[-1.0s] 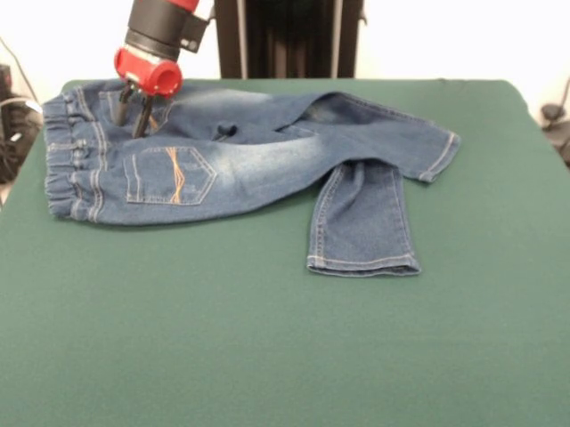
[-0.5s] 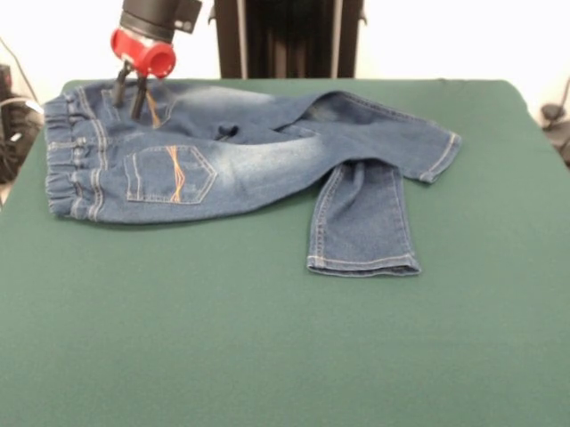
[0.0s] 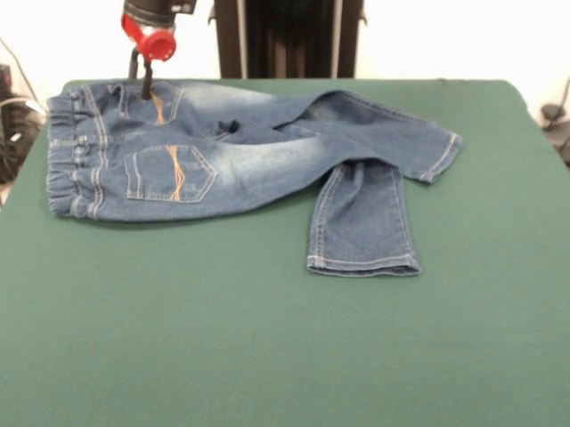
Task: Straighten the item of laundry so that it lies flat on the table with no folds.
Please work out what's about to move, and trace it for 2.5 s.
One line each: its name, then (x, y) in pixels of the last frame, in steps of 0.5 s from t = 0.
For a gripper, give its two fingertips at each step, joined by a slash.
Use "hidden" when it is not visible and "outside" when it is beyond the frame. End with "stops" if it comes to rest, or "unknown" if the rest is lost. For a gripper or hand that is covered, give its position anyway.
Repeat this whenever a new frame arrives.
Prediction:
gripper: (146, 97)/(137, 85) (151, 96)/(142, 85) (156, 59)/(148, 46) (145, 35)/(137, 22) (148, 46)/(138, 33) (138, 60)/(128, 48)

